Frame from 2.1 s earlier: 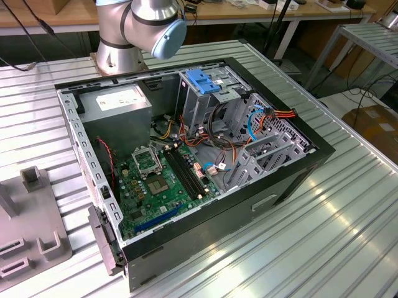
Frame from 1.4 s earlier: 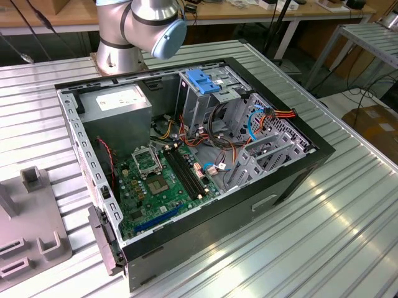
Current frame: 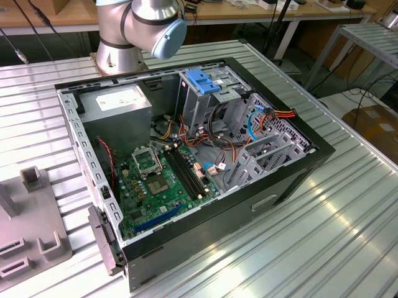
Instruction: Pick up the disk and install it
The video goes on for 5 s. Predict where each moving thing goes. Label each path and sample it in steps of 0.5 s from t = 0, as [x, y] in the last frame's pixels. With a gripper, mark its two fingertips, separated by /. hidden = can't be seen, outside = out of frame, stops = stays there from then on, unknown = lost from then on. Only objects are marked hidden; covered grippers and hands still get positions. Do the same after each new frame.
hard disk in blue caddy: hidden hidden hidden hidden hidden hidden hidden [4, 88] [8, 75] [12, 64] [17, 56]

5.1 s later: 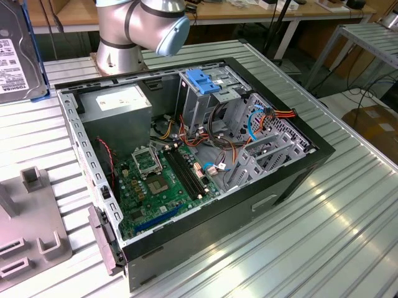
hard disk in blue caddy: [18, 55] [23, 52] [29, 50] [34, 48] [44, 46] [51, 45] [62, 45] [72, 44] [82, 43] [92, 43] [102, 43]
gripper: outside outside outside outside [3, 22]/[7, 33] [18, 21]/[22, 32] [33, 20]/[37, 31] [44, 19]/[49, 30] [56, 19]/[61, 30] [64, 21]/[70, 31] [71, 22]/[77, 32]

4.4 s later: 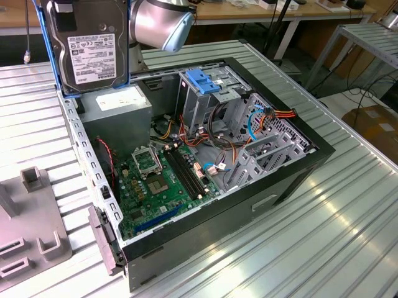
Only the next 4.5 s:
hard disk in blue caddy: [90, 43] [100, 43] [110, 44] [120, 44] [129, 45] [135, 47] [141, 48] [146, 49] stops
gripper: [63, 20]/[68, 31] [70, 22]/[76, 32] [83, 22]/[90, 32] [97, 21]/[104, 31] [105, 23]/[112, 33] [111, 25]/[118, 36] [117, 26]/[124, 37] [122, 28]/[130, 38] stops

